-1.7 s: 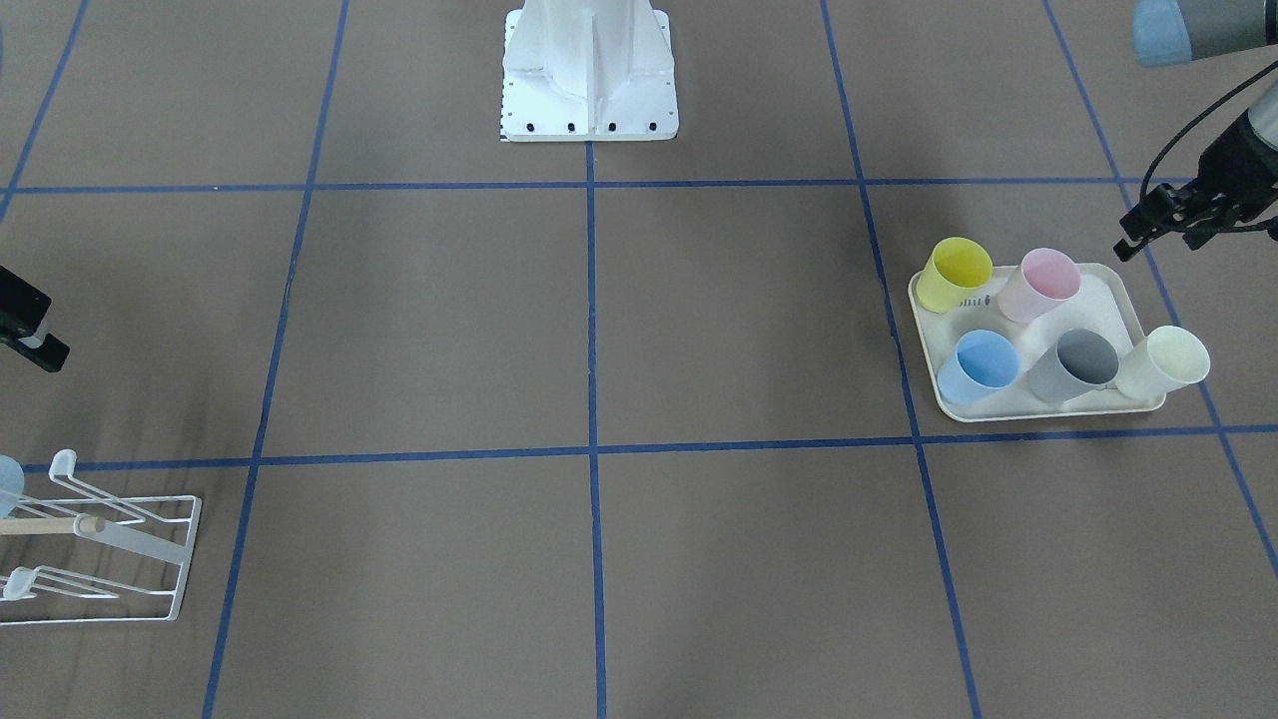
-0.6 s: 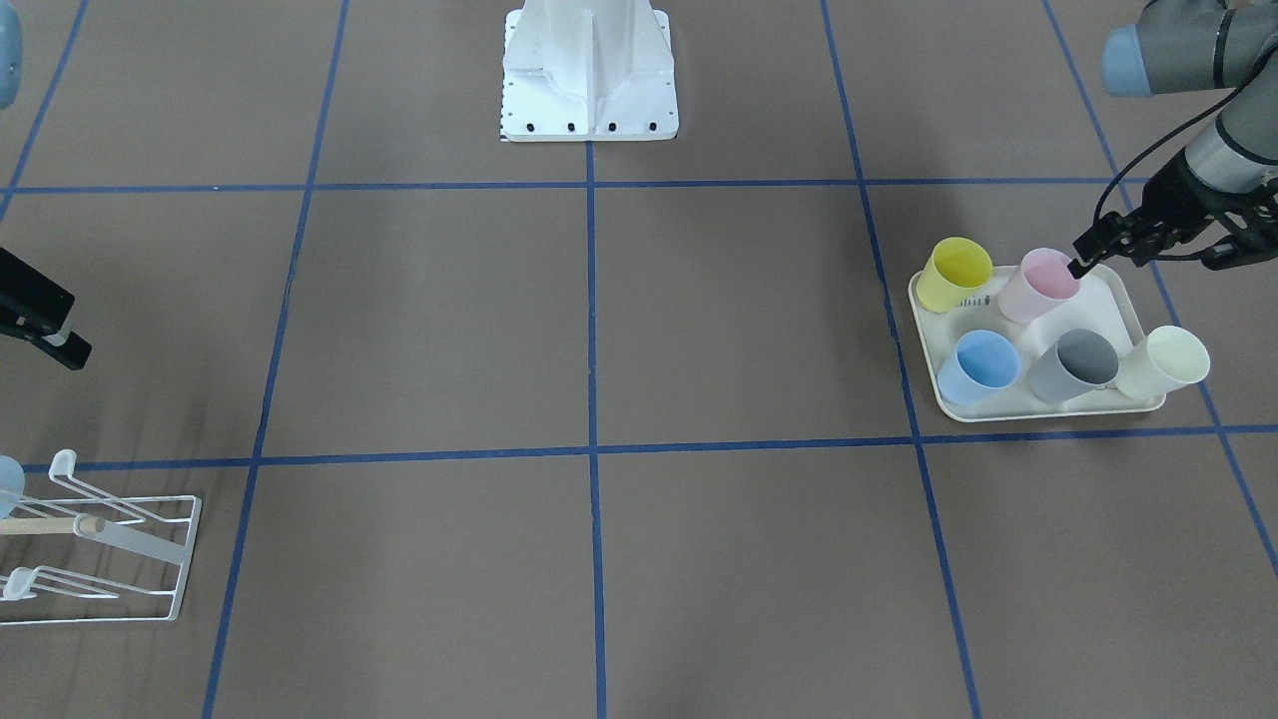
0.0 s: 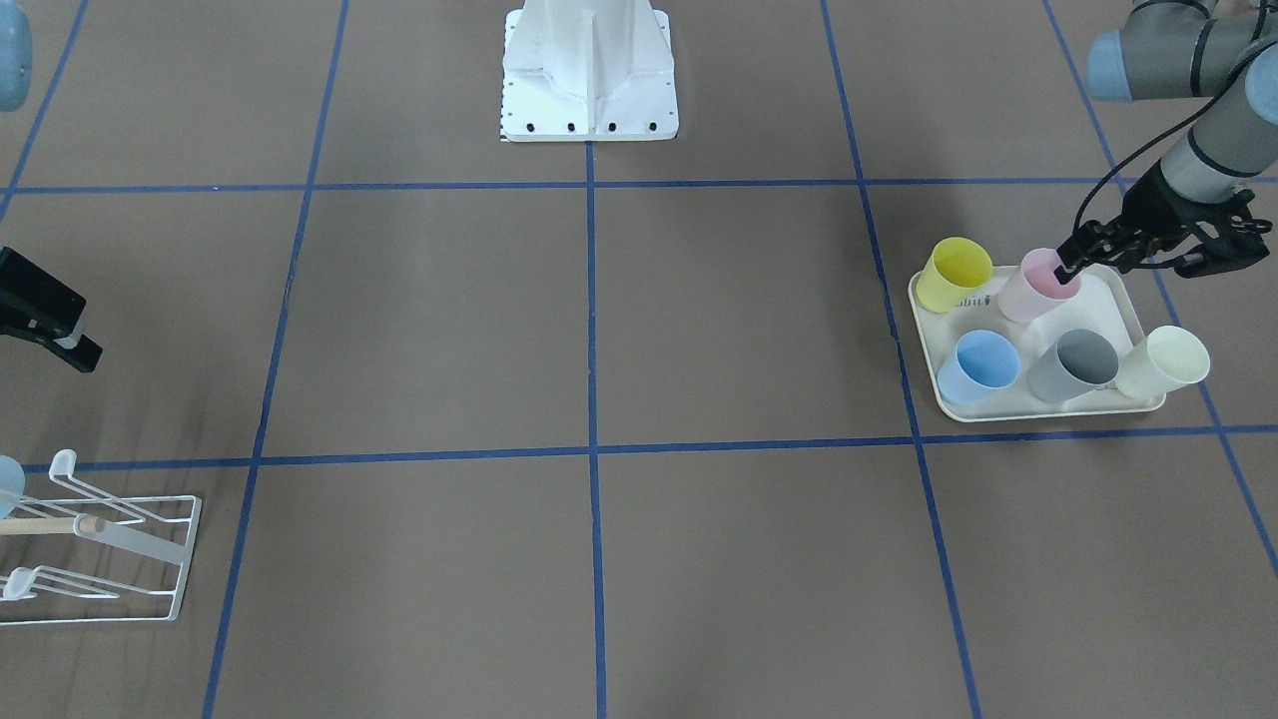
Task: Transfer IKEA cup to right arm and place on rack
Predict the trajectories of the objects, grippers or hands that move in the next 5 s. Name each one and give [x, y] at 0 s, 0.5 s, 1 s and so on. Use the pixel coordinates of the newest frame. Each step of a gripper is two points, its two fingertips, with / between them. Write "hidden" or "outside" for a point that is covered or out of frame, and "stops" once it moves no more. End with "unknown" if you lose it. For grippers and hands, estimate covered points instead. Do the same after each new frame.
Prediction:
pink plastic cup: [1038, 286] [1037, 286] [1035, 286] [1055, 279] [1098, 264] [1141, 249] [1168, 240] hidden hidden [1208, 423] [1059, 394]
robot's left gripper: [1116, 271]/[1060, 279] [1106, 280]/[1058, 286] [1096, 284]/[1056, 288] [1074, 289]/[1064, 290] [1070, 282]/[1068, 282] [1135, 243]/[1133, 243] [1255, 233]/[1253, 233] outside outside [1241, 392]/[1238, 393] [1036, 385]/[1034, 386]
robot's right gripper: [88, 360]/outside [88, 362]/outside [89, 361]/outside [87, 363]/outside [90, 362]/outside [93, 362]/outside [98, 360]/outside [100, 356]/outside [75, 386]/outside [83, 413]/outside [164, 391]/[109, 389]

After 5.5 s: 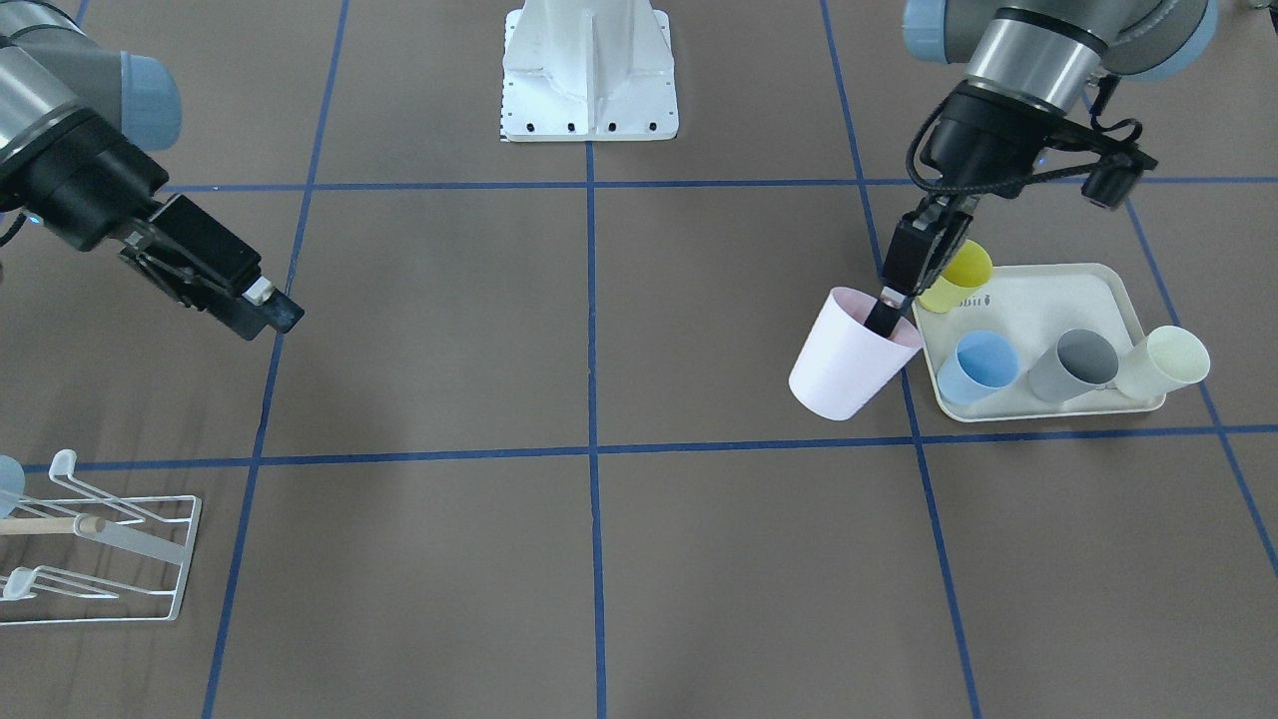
pink plastic cup: [853, 354] [801, 251] [749, 149] [712, 79] [692, 47] [672, 14] [650, 14] [627, 17] [605, 20] [592, 17] [588, 16]
robot's left gripper: [875, 329]/[873, 329] [764, 240]/[764, 240] [742, 158]/[743, 157] [715, 67]/[716, 65] outside [684, 6]/[685, 5] [662, 21]/[663, 20] [634, 11]/[635, 10] [621, 12]/[621, 12] [611, 10]/[612, 10] [605, 9]/[606, 8]
robot's right gripper: [296, 325]/[261, 331] [393, 251]/[370, 273] [426, 178]/[413, 216] [468, 106]/[457, 160] [507, 28]/[500, 99] outside/[512, 63] outside/[530, 44] outside/[534, 50] outside/[541, 47] stops

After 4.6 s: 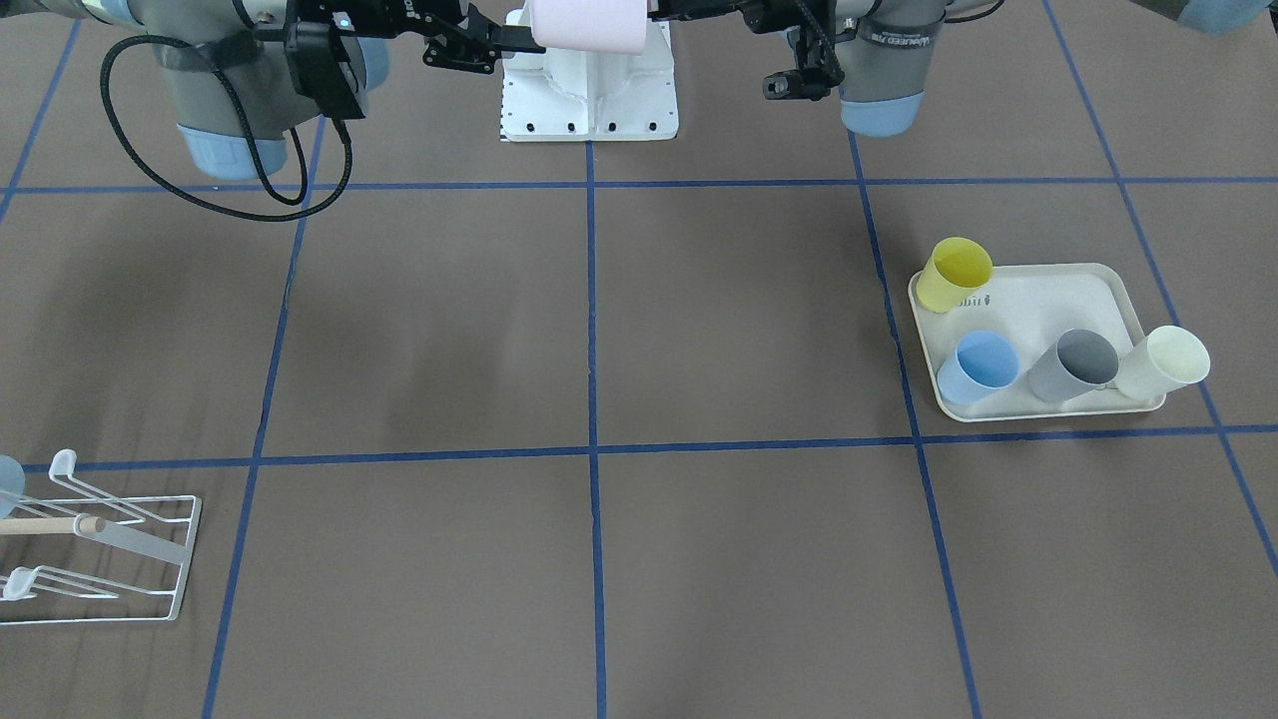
pink plastic cup: [589, 16] [587, 16] [585, 16] [583, 16] [580, 17] [579, 17] [580, 15] [581, 12] [579, 14] [526, 75] [462, 148]
robot's left gripper: [608, 9]/[608, 8] [605, 9]/[605, 8] [604, 9]/[605, 8] [601, 8]/[601, 8] [600, 10]/[600, 10] [599, 11]/[599, 10] [598, 10]/[599, 9] [598, 17]/[605, 12] [608, 23]/[627, 10] [618, 24]/outside [629, 63]/[640, 8]
robot's right gripper: outside/[549, 45] outside/[549, 47] outside/[550, 50] outside/[552, 53] outside/[554, 53] outside/[555, 54] outside/[556, 52] outside/[560, 47] outside/[557, 48] [520, 10]/[524, 71] [463, 80]/[461, 139]

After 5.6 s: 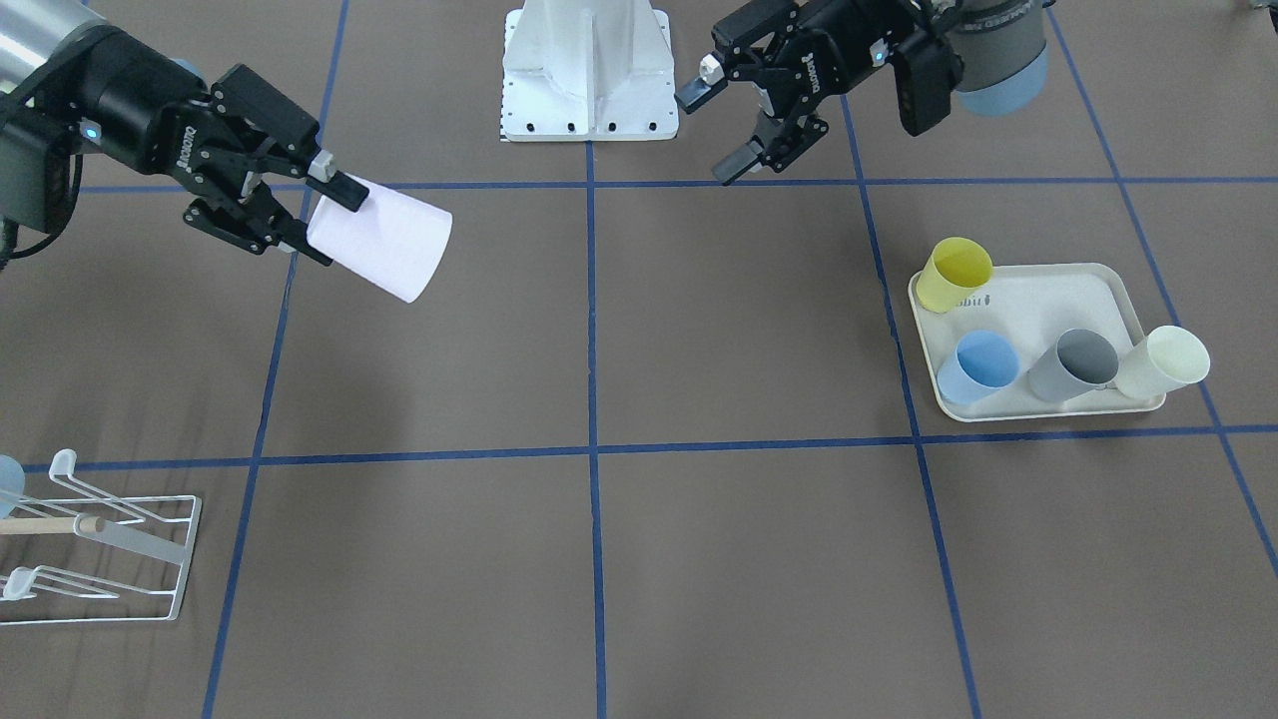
pink plastic cup: [381, 240] [227, 341] [106, 375] [12, 395] [9, 395] [6, 405] [2, 424] [0, 448] stops
robot's left gripper: [715, 176]/[682, 108] [861, 252]/[800, 208] [990, 268]/[919, 237] [1080, 273]/[1002, 252] [1122, 269]/[1043, 250] stops
robot's right gripper: [361, 211]/[335, 258] [216, 312]/[170, 344] [82, 380]/[15, 397] outside [2, 365]/outside outside outside outside outside outside outside

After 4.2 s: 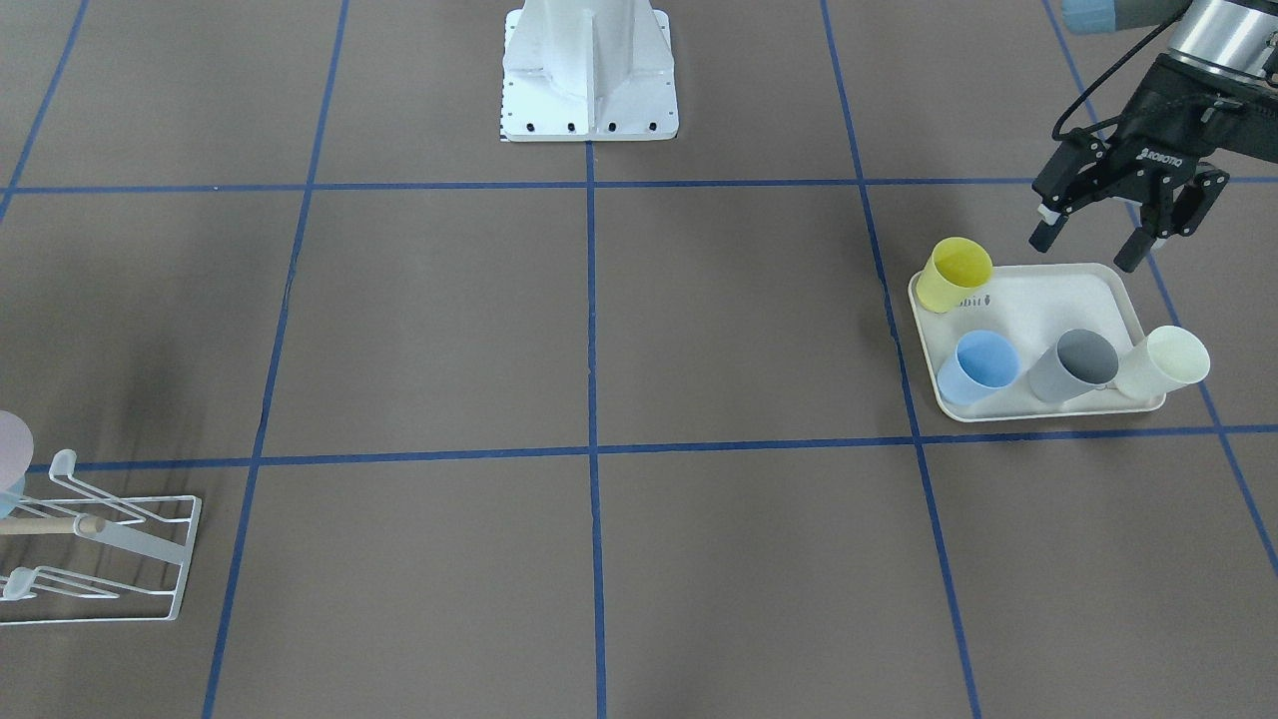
pink plastic cup: [0, 451] [0, 452] [0, 453] [0, 454] [0, 456] [0, 458] [0, 462] [1, 468] [3, 473] stops

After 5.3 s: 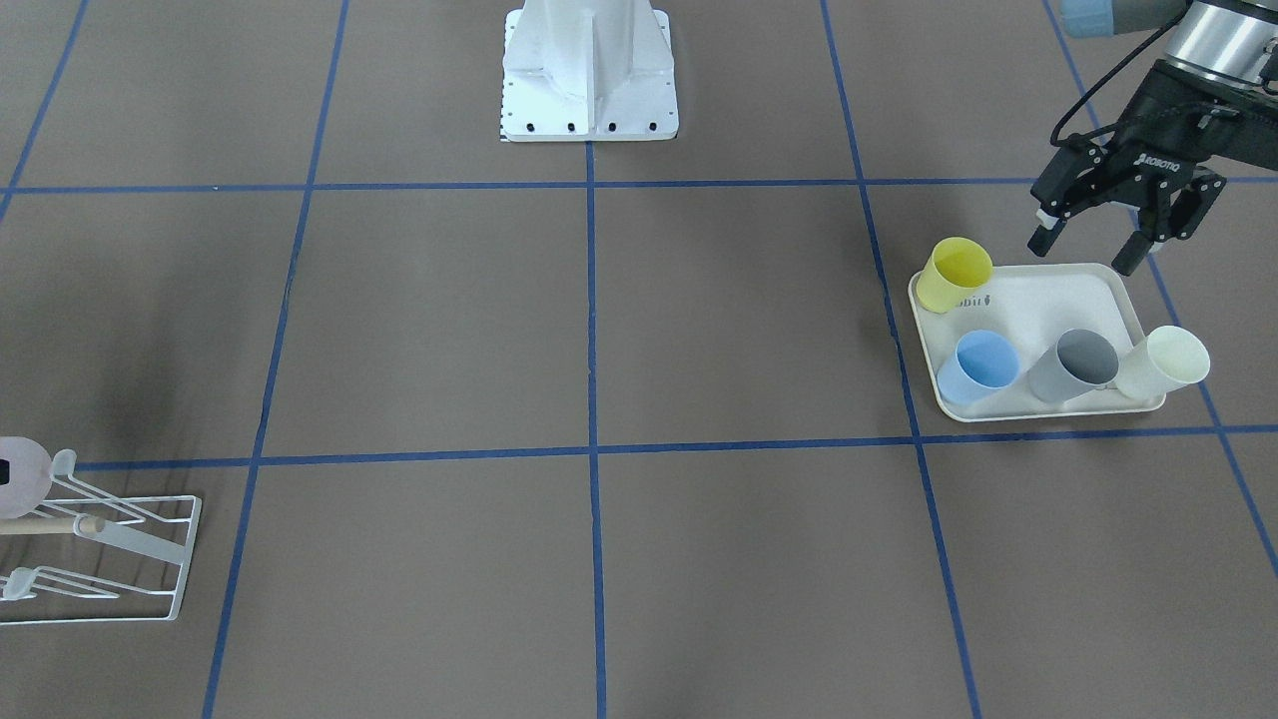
robot's left gripper: [1116, 272]/[1037, 253] [1115, 272]/[1037, 253] [1114, 271]/[1035, 252] [1113, 270]/[1035, 251] [1114, 271]/[1035, 252] [1114, 272]/[1035, 253] [1114, 272]/[1036, 254] [1113, 274]/[1037, 256] [1132, 267]/[1057, 254] [1129, 257]/[1058, 255] [1066, 251]/[1002, 256]
robot's right gripper: outside outside outside outside outside outside outside outside outside outside [49, 371]/outside

